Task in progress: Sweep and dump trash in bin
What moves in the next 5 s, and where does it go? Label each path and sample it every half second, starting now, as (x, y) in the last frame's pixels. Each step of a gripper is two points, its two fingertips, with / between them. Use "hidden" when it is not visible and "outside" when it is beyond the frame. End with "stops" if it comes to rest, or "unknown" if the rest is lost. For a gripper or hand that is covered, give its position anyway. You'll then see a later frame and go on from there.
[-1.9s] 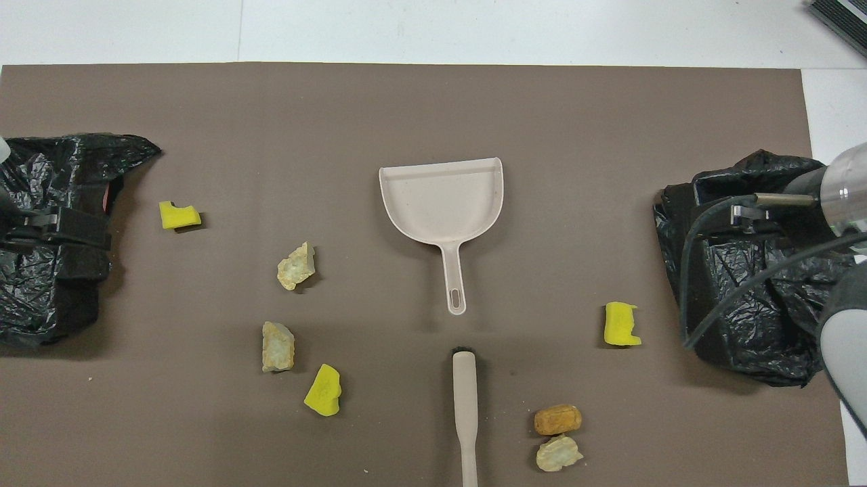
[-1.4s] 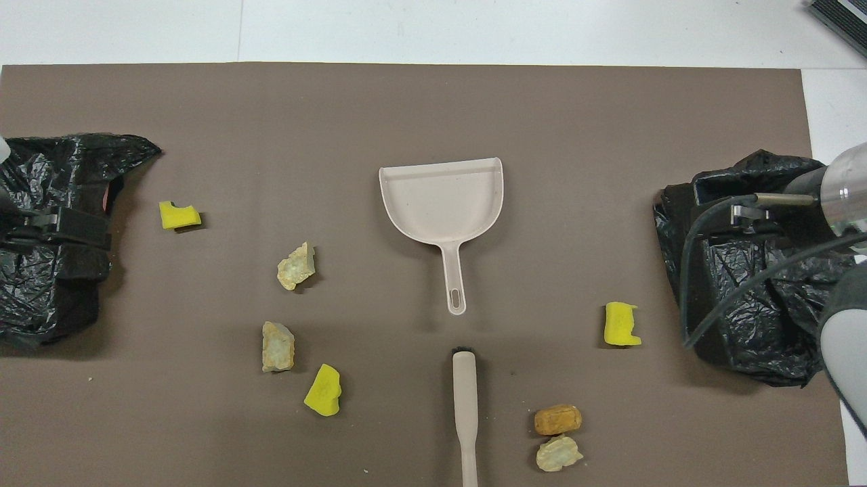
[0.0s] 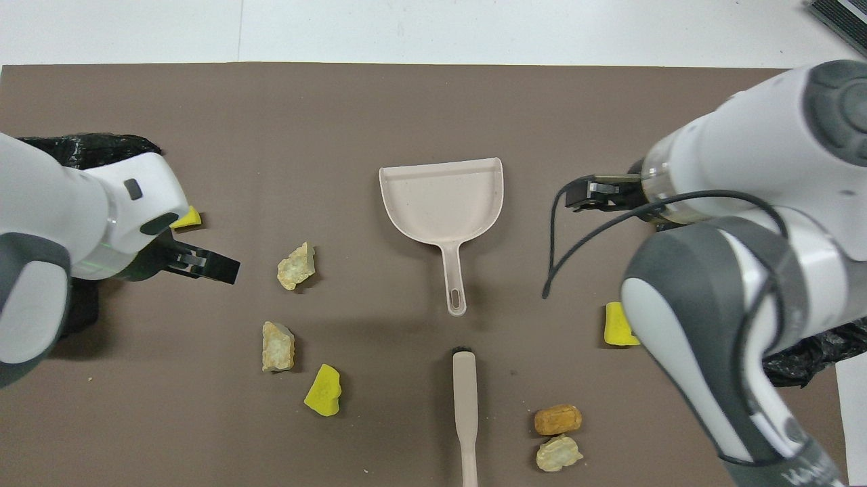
beige dustpan: (443, 212) (443, 212) (443, 212) (445, 211) (442, 192) (444, 183) (451, 207) (452, 232) (446, 239) (419, 258) (424, 262)
beige hand brush: (466, 426) (466, 426) (466, 426) (466, 426) (466, 426) (466, 426) (466, 426) (464, 427) (441, 420) (365, 385) (318, 382)
robot's left gripper: (228, 271)/(167, 258) (318, 322)/(266, 301) (373, 380)/(326, 359) (425, 430)/(375, 412) (462, 466)/(409, 453) (485, 475)/(431, 466) (497, 469)/(447, 463) (478, 465)/(463, 464) (450, 456)/(435, 457) (384, 418)/(369, 423) (349, 400)/(337, 411)
robot's right gripper: (646, 210)/(582, 205) (522, 227)/(467, 221) (471, 250)/(422, 250) (465, 257)/(436, 257) (454, 239)/(437, 240) (498, 210)/(484, 220) (504, 219)/(498, 235) (508, 227)/(507, 244) (501, 230)/(501, 247) (472, 243)/(472, 260) (476, 248)/(477, 264)

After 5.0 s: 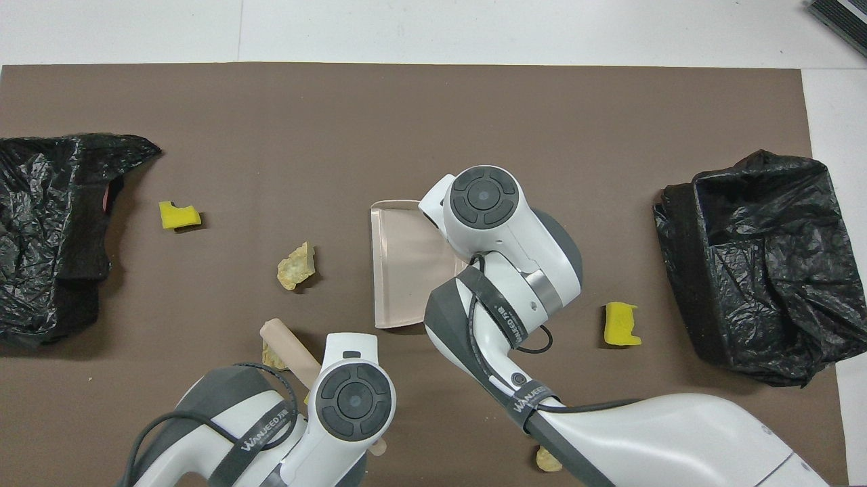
beige hand brush: (317, 381) (306, 390) (305, 353) (302, 319) (294, 304) (285, 304) (249, 282) (186, 246) (139, 231) (124, 230) (172, 241)
small yellow sponge piece: (179, 215) (179, 215) (179, 215) (179, 215) hidden (179, 215) hidden hidden hidden (165, 206) (203, 211)
yellow and green sponge piece: hidden hidden hidden (327, 344) (321, 317) (318, 306) stops
jagged croissant piece: (297, 266) (297, 265) (303, 256) (308, 248) (313, 240) stops
tan bread wedge: (278, 346) (278, 346) hidden hidden hidden (276, 233) stops
robot's left gripper: (349, 400)/(337, 411) (335, 391)/(328, 406) (350, 380)/(346, 395) (336, 303)/(331, 317) (323, 282)/(315, 296) (332, 333)/(322, 345) (281, 314)/(267, 323) (211, 280)/(196, 286) (135, 246)/(119, 251) (122, 265)/(105, 267) (152, 272)/(136, 273)

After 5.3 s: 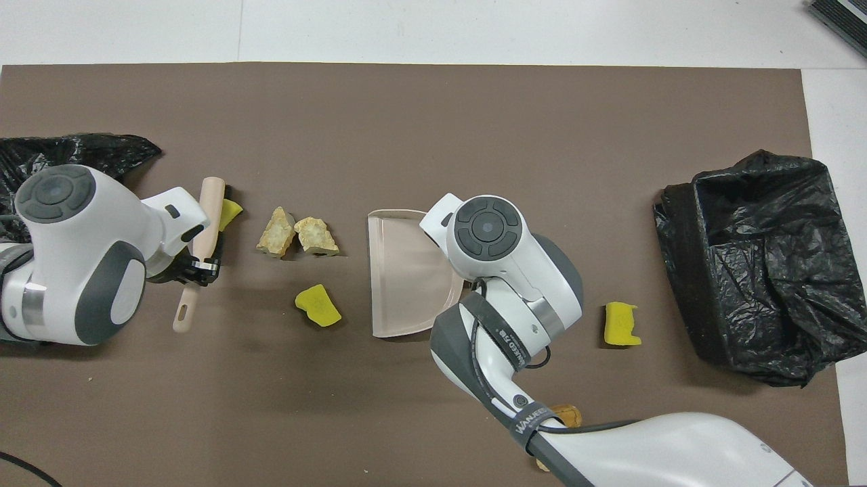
beige hand brush: (201, 248) (198, 250) (193, 252) (259, 266) (339, 292) (355, 310) (317, 308) (318, 369) (360, 356) (383, 336) (381, 313)
small yellow sponge piece: (225, 214) (234, 216) (236, 217) (279, 231) (359, 252) (396, 272) (393, 273) (393, 273) (393, 273) (391, 269) (392, 257)
yellow and green sponge piece: (318, 306) (318, 306) (318, 306) (320, 307) (333, 315) hidden (351, 317) (351, 317) (360, 306) (370, 297) (379, 278)
jagged croissant piece: (316, 237) (316, 237) (317, 237) (331, 234) (392, 231) (424, 241) stops
tan bread wedge: (276, 233) (276, 233) (278, 233) (300, 236) (376, 246) (421, 259) (428, 264) stops
robot's left gripper: (203, 278)/(188, 277) (192, 278)/(176, 278) (193, 283)/(177, 283) (265, 294)/(250, 295) (348, 320)/(333, 320) (390, 331)/(375, 331) (340, 331)/(325, 338) (343, 388)/(330, 398) (384, 379)/(371, 387) (405, 373)/(390, 377) (404, 343)/(390, 347)

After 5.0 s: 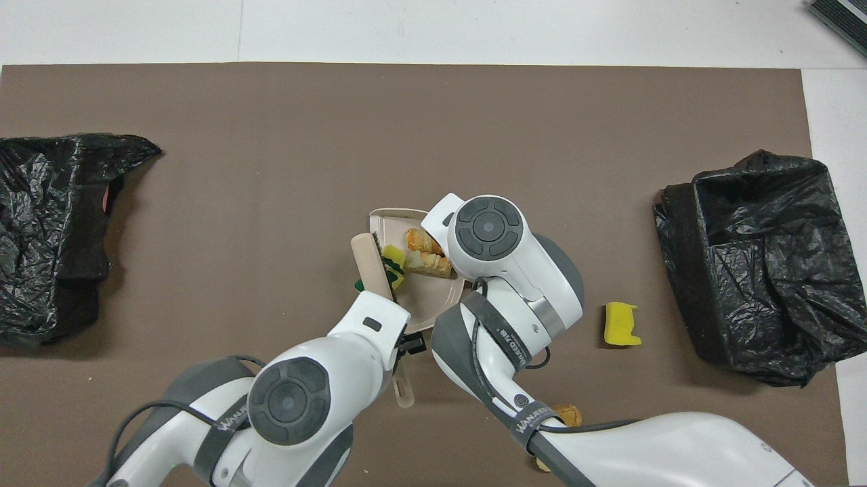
beige dustpan: (420, 272) (429, 265) (454, 243) (521, 210) (635, 172) (790, 201) (842, 251) (806, 250) (817, 249) (832, 230) (758, 197)
beige hand brush: (381, 313) (327, 303) (323, 325) (363, 356) (401, 385) stops
small yellow sponge piece: (392, 257) (399, 251) (424, 230) (492, 197) (608, 160) (753, 193) (812, 247) (755, 264) (733, 287) (734, 299) (734, 299)
yellow and green sponge piece: (379, 277) (390, 280) (413, 260) (482, 231) (599, 200) (749, 235) (824, 282) (782, 293) (754, 324) stops
jagged croissant piece: (424, 243) (434, 237) (460, 216) (527, 183) (641, 145) (793, 170) (852, 212) (786, 218) (727, 219) stops
tan bread wedge: (428, 264) (437, 258) (462, 238) (531, 206) (648, 173) (802, 200) (857, 239) (801, 243) (731, 254) (742, 245) (742, 245)
robot's left gripper: (403, 342)/(389, 347) (334, 321)/(320, 327) (325, 347)/(310, 350) (391, 390)/(376, 392) (416, 404)/(392, 408) (380, 312)/(331, 331) (281, 246)/(227, 262) (196, 215)/(135, 222) (137, 225)/(67, 221) (126, 223)/(56, 221) (129, 224)/(59, 221)
robot's right gripper: (475, 258)/(476, 275) (479, 256)/(479, 273) (504, 240)/(504, 257) (564, 197)/(565, 215) (693, 175)/(692, 194) outside outside outside outside outside outside/(866, 210)

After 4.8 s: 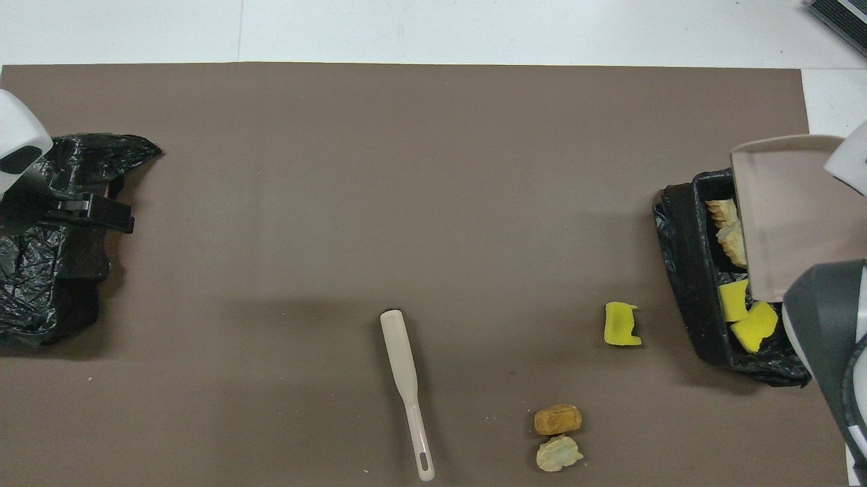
beige dustpan: (813, 218) (680, 168) (537, 138) (442, 140) (404, 161) stops
robot's left gripper: (125, 223)/(55, 221) (114, 221)/(43, 219) (106, 218)/(34, 216) (96, 219)/(21, 216) (89, 220)/(13, 218) (89, 235)/(14, 234) (89, 238)/(14, 236) (112, 244)/(38, 239) (229, 231)/(161, 224) (347, 217)/(289, 211) (411, 218)/(359, 211)
robot's right gripper: outside (746, 179)/(735, 200) (572, 160)/(555, 171) (457, 187)/(440, 190) (412, 208)/(396, 208) (417, 202)/(399, 202) (428, 194)/(375, 195) (436, 250)/(377, 255) (439, 358)/(384, 367) (441, 429)/(389, 441) (433, 436)/(394, 445)

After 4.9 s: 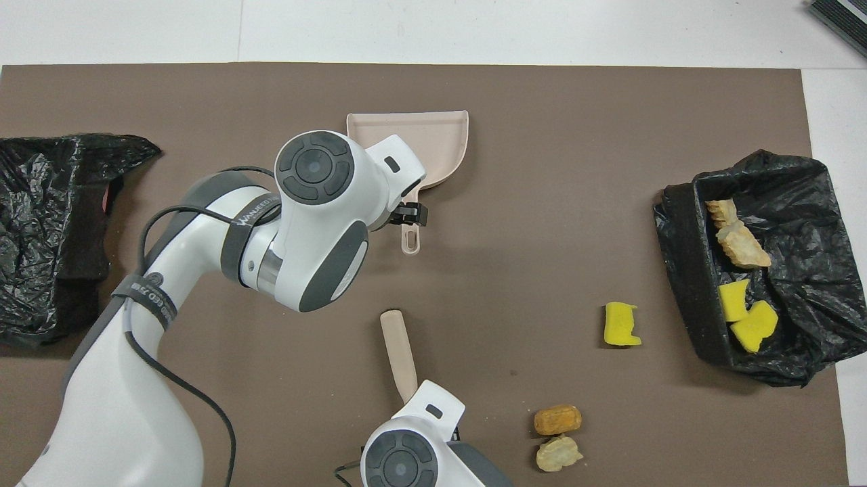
beige dustpan: (408, 160) (408, 160) (408, 160) (412, 156) (384, 137) (362, 154) (340, 185) (336, 217) (355, 250) (360, 256) (371, 256)
beige hand brush: (405, 387) (406, 387) (421, 392) (459, 425) (500, 453) (507, 477) (507, 482) (505, 484) (507, 463) (516, 419) (509, 329)
golden brown bread piece: (557, 419) (557, 419) (557, 419) (557, 419) (557, 419) (557, 419) (557, 419) (557, 419) (557, 419) (553, 370) (517, 288)
pale oval bread piece: (558, 453) (558, 453) (558, 453) (558, 453) (558, 453) (558, 453) (558, 453) (558, 453) (558, 453) (574, 410) hidden
robot's left gripper: (408, 216)/(356, 210) (424, 220)/(377, 216) (424, 216)/(389, 215) (415, 210)/(399, 210) (377, 194)/(360, 192) (315, 207)/(300, 197) (274, 218)/(265, 204) (257, 227)/(255, 211) (273, 254)/(274, 237) (279, 260)/(279, 243) (292, 266)/(292, 249)
robot's right gripper: (435, 436)/(390, 446) (422, 438)/(408, 441) (414, 452)/(399, 449) (426, 478)/(415, 466) outside/(441, 472) outside outside outside outside/(452, 479) (472, 453)/(465, 439) (476, 371)/(466, 360)

